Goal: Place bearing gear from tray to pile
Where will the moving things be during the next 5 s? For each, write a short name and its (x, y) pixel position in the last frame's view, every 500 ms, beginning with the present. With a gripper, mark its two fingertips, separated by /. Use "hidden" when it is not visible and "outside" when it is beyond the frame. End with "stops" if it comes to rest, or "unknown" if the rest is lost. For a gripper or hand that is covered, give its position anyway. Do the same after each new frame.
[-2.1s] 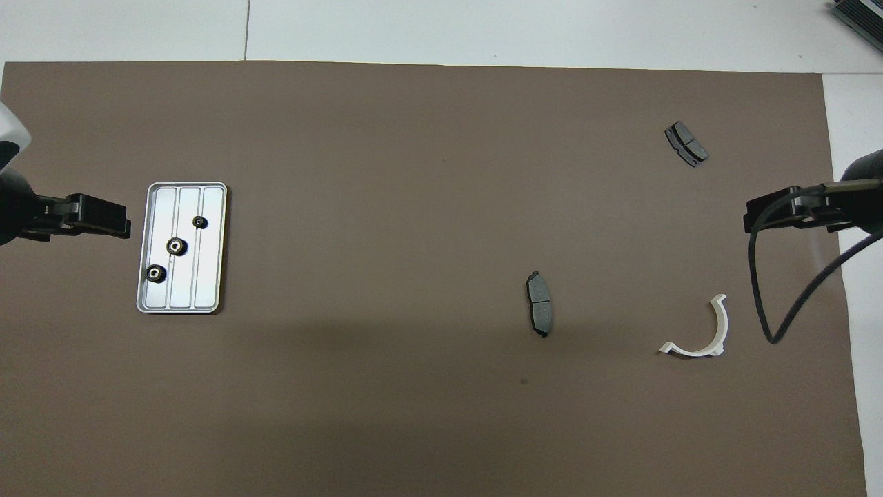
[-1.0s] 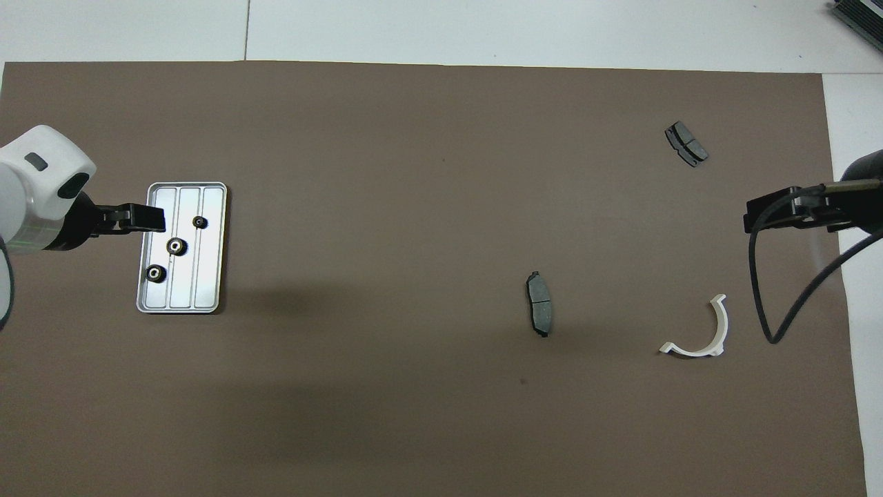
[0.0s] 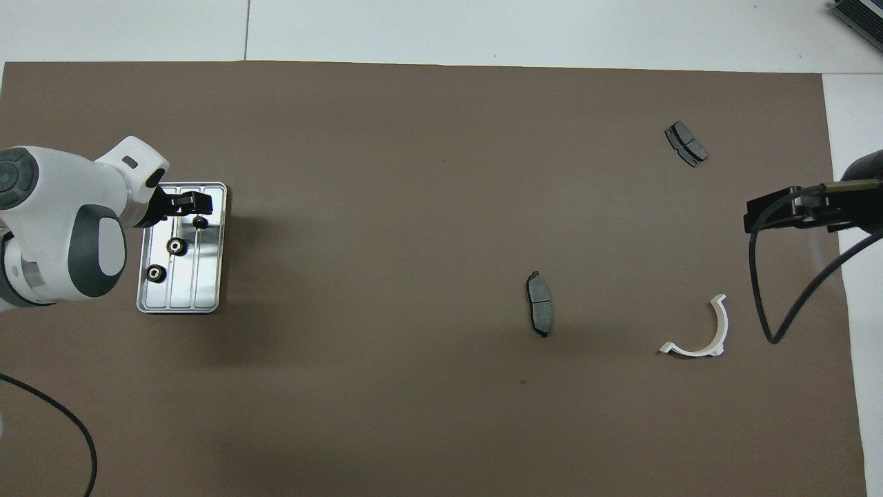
small black bearing gear: (200, 222) (200, 222) (200, 222) (204, 207) (207, 197) (339, 210) (440, 260) (458, 266) (428, 282) hidden hidden
robot's left gripper: (202, 203)/(158, 210) (207, 215)/(177, 219) (202, 218)/(187, 220) (203, 204)/(190, 206) (265, 200)/(253, 203) (376, 238)/(365, 243) (439, 269)/(417, 280) (413, 228)/(370, 256) (259, 173)/(213, 197) (176, 214)/(125, 218) (185, 235)/(142, 238)
robot's right gripper: (828, 222)/(750, 222) (828, 222)/(750, 222) (828, 222)/(750, 222) (825, 222)/(748, 223) (820, 223)/(743, 225) (813, 220)/(737, 221) (812, 225)/(737, 226) (762, 229)/(689, 234) (568, 247)/(505, 254) (463, 266)/(406, 270) (420, 268)/(367, 270)

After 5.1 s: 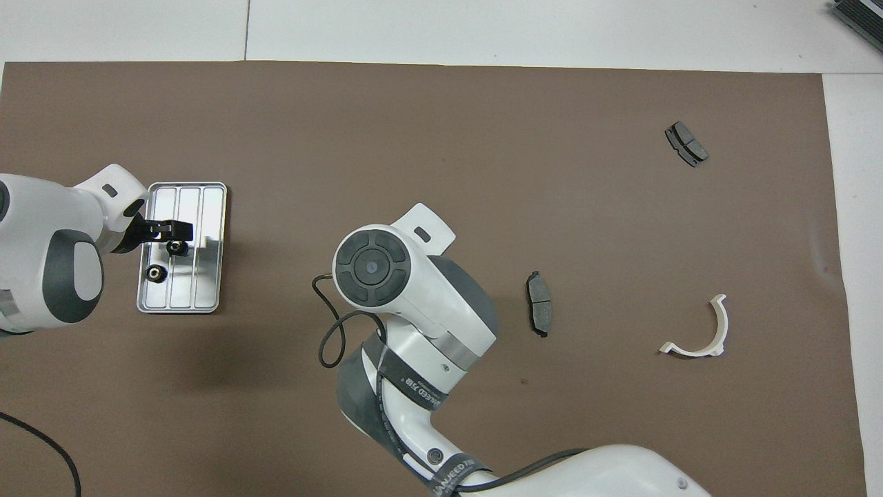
black bearing gear with silver centre: (177, 247) (177, 247) (177, 247) (188, 242) (204, 220) (237, 218) (260, 218) (278, 219) (366, 245) (432, 272) (432, 284)
robot's left gripper: (186, 237)/(143, 239) (187, 243)/(157, 244) (182, 242)/(164, 243) (192, 226)/(174, 227) (223, 218)/(205, 221) (249, 219)/(231, 223) (262, 221)/(244, 225) (292, 226)/(274, 231) (368, 252)/(351, 260) (423, 277)/(406, 283) (442, 271)/(396, 289)
robot's right gripper: (418, 267)/(366, 268) (427, 271)/(378, 273) (436, 274)/(390, 278) (439, 276)/(403, 279) (442, 284)/(425, 286) (435, 281)/(418, 283) (433, 282)/(421, 283) (485, 246)/(473, 246) (554, 250)/(541, 250) (615, 264)/(602, 265) (692, 263)/(680, 265)

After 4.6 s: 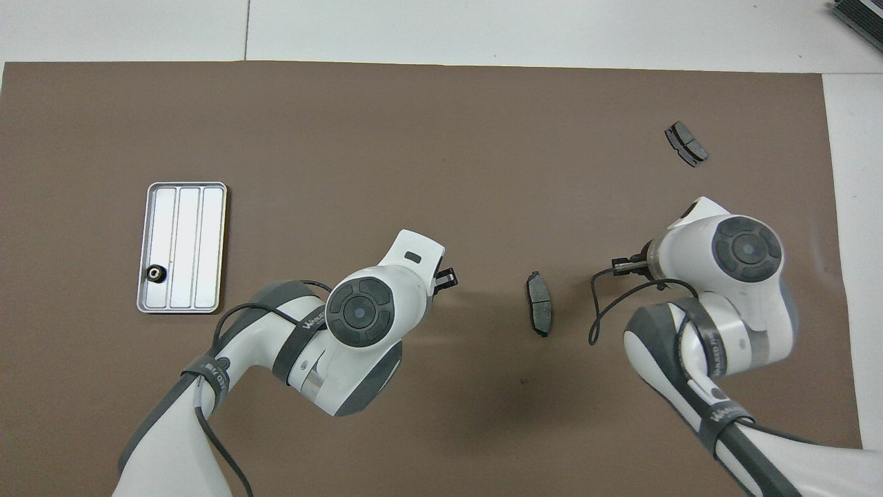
black bearing gear with silver centre: (446, 279) (426, 286) (426, 286) (426, 286) (426, 286) (426, 286) hidden hidden hidden hidden hidden
black bearing gear with silver centre: (156, 273) (156, 273) hidden hidden (156, 273) (156, 273) (156, 273) (156, 273) (168, 262) (210, 245) (299, 253)
robot's left gripper: (433, 278)/(409, 287) (428, 257)/(383, 277) (332, 210)/(288, 232) (248, 223)/(199, 231) (170, 248)/(121, 246) (171, 267)/(125, 265) (167, 270)/(136, 268) (163, 270)/(145, 269) (165, 253)/(146, 252) (210, 243)/(191, 245) (297, 254)/(279, 259)
robot's right gripper: (640, 263)/(627, 264) (703, 265)/(690, 267) (713, 261)/(681, 265) (678, 251)/(630, 259) (570, 259)/(518, 265) (500, 263)/(447, 264) (452, 276)/(402, 277) (443, 273)/(400, 275) (443, 276)/(405, 278) (438, 271)/(420, 271) (520, 252)/(502, 252)

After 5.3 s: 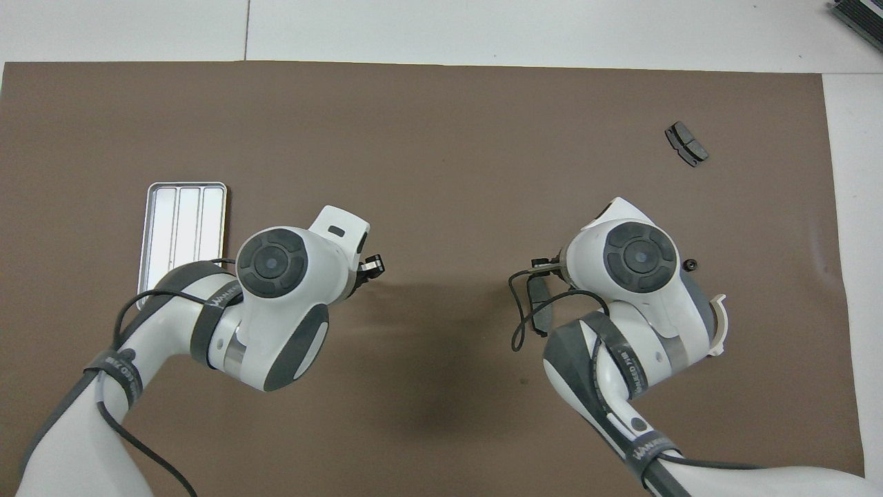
black bearing gear with silver centre: (374, 266) (391, 274) (396, 283) (399, 287) (399, 287) (399, 287) hidden hidden hidden hidden hidden
robot's left gripper: (361, 273)/(343, 279) (408, 279)/(387, 286) (407, 245)/(358, 265) (305, 205)/(248, 225) (177, 210)/(107, 222) (119, 180)/(39, 186) (117, 175)/(38, 179) (120, 190)/(43, 196) (119, 201)/(43, 207) (110, 204)/(36, 214) (117, 204)/(43, 213)
robot's right gripper: (573, 262)/(554, 264) (638, 263)/(621, 267) (636, 271)/(615, 276) (637, 254)/(589, 264) (565, 261)/(515, 265) (485, 280)/(434, 279) (430, 273)/(385, 270) (423, 278)/(384, 276) (414, 278)/(394, 278) (416, 275)/(398, 274) (518, 249)/(500, 249)

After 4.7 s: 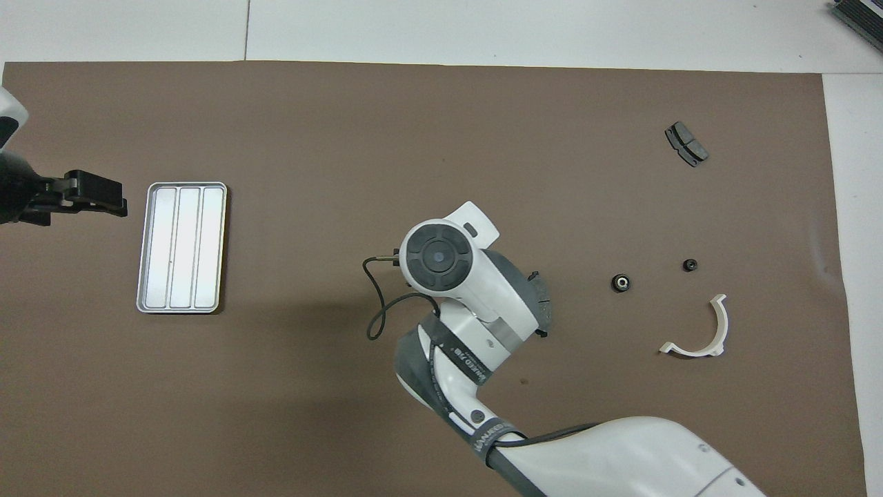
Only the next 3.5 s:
robot's right gripper: (444, 259)/(426, 258) (565, 245)/(547, 246) (636, 228)/(619, 230) (651, 216)/(625, 217) (675, 208)/(625, 212) (746, 233)/(682, 232) (804, 229)/(728, 227) (792, 230)/(719, 226)

